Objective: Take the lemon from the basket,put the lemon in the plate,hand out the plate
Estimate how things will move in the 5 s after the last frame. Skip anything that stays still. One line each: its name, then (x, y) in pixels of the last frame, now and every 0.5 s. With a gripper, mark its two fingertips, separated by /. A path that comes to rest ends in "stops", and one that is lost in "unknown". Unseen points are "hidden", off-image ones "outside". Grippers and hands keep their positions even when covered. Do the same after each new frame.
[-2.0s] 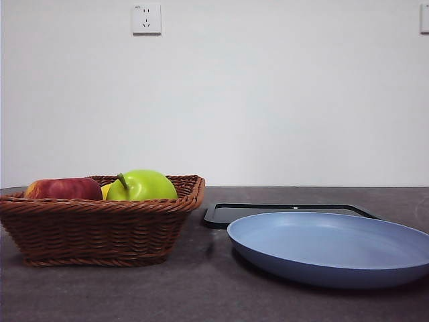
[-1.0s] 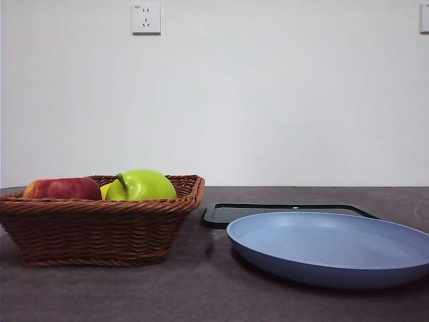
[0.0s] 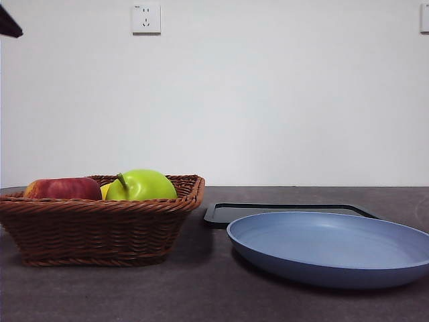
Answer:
yellow lemon: (117, 200) (117, 200) (117, 200) (117, 200) (117, 200) (117, 200) (117, 200) (118, 199) hidden (232, 76) (258, 106)
blue plate: (332, 250) (332, 250) (332, 250) (332, 250) (363, 240) (370, 171) (371, 168) (370, 167) (282, 125) (264, 126) (266, 136)
left gripper: (21, 34)/(57, 0) (8, 19)/(43, 0) (5, 17)/(40, 0) (5, 17)/(40, 0) (21, 61)/(70, 21) (82, 158)/(140, 129) (84, 205)/(150, 193) (95, 207)/(142, 200) outside (212, 82)/(263, 74) (233, 113)/(292, 108)
right gripper: outside (424, 136)/(428, 144) (392, 224)/(428, 234) (411, 243)/(428, 253) (428, 211)/(428, 218) outside outside outside (364, 126)/(371, 130) (350, 126)/(357, 130) (352, 130)/(358, 133)

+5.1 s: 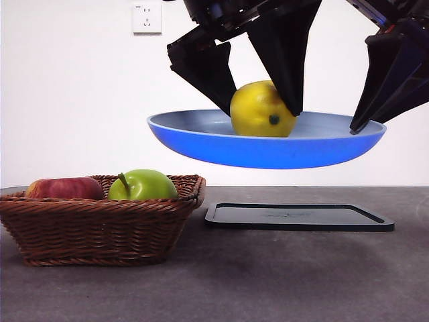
yellow lemon: (263, 112) (254, 96) (251, 135) (257, 169) (260, 197) stops
blue plate: (267, 138) (269, 137) (273, 152) (279, 176) (282, 203) (282, 207) stops
left gripper: (237, 119)/(298, 115) (225, 93)/(286, 77) (212, 92)/(274, 72) outside outside outside outside outside outside outside outside
right gripper: (353, 131)/(358, 134) (355, 131)/(361, 134) (351, 143)/(357, 145) (342, 171)/(347, 174) (339, 199)/(347, 203) (344, 165)/(363, 175) (368, 78)/(373, 75) (385, 25)/(388, 23) (403, 39)/(406, 40) (407, 43)/(411, 45) (408, 44)/(411, 46)

